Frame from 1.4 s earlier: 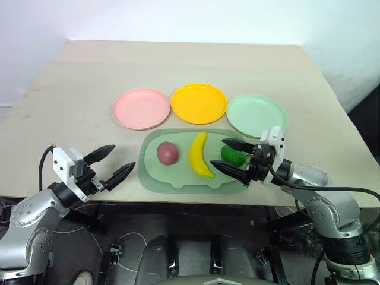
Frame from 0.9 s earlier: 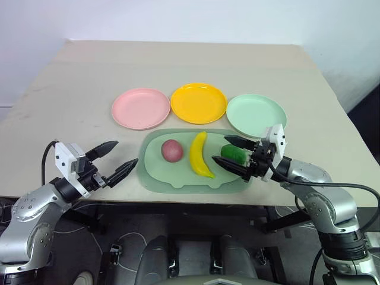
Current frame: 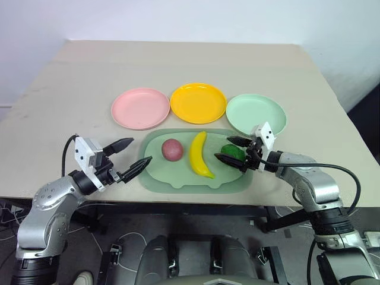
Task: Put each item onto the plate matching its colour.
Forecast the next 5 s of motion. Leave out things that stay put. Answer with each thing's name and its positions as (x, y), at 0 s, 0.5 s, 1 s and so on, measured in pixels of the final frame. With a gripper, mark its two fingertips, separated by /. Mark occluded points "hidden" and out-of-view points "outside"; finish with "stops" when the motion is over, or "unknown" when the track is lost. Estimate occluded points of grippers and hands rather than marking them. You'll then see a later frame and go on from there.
green lime: (233, 154) (233, 154) (244, 126) (250, 116) (250, 117) (251, 117) (250, 117) (250, 117) hidden hidden hidden
yellow banana: (199, 155) (199, 155) (197, 155) (196, 155) (196, 155) (195, 153) (194, 149) (192, 145) (191, 118) (192, 101) (192, 104)
reddish-purple round fruit: (172, 150) (169, 151) (166, 153) (163, 153) (164, 153) (164, 153) (163, 153) (162, 153) (161, 154) stops
right gripper: (227, 138)/(214, 154) (228, 144)/(216, 159) (240, 119)/(229, 129) (238, 115)/(227, 124) (221, 130)/(206, 141) (207, 147)/(191, 157) (203, 148)/(190, 158) (199, 149)/(189, 159) (196, 125)/(187, 133) (194, 107)/(185, 113) (192, 97)/(180, 106)

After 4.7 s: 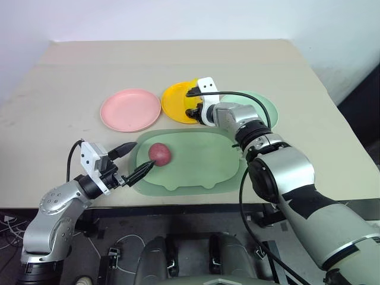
yellow banana: (192, 102) (192, 105) (193, 106) (195, 107) (198, 107) stops
reddish-purple round fruit: (160, 154) (159, 154) (161, 154) (164, 153) (167, 152) (167, 152) (164, 150) (146, 127) (131, 108) (132, 109) (135, 109)
left gripper: (137, 143)/(155, 161) (136, 141)/(156, 159) (137, 136)/(157, 153) (142, 137)/(163, 150) (154, 137)/(175, 147) (161, 144)/(180, 152) (158, 141)/(178, 148) (139, 120)/(158, 124) (124, 104)/(143, 107) (126, 109)/(147, 118) (123, 121)/(145, 135)
right gripper: (194, 107)/(185, 112) (191, 90)/(177, 102) (197, 96)/(180, 110) (204, 135)/(191, 156) (210, 130)/(197, 151) (215, 128)/(200, 148) (216, 126)/(201, 145) (212, 123)/(198, 142) (210, 122)/(196, 141) (214, 127)/(200, 146) (218, 133)/(204, 151)

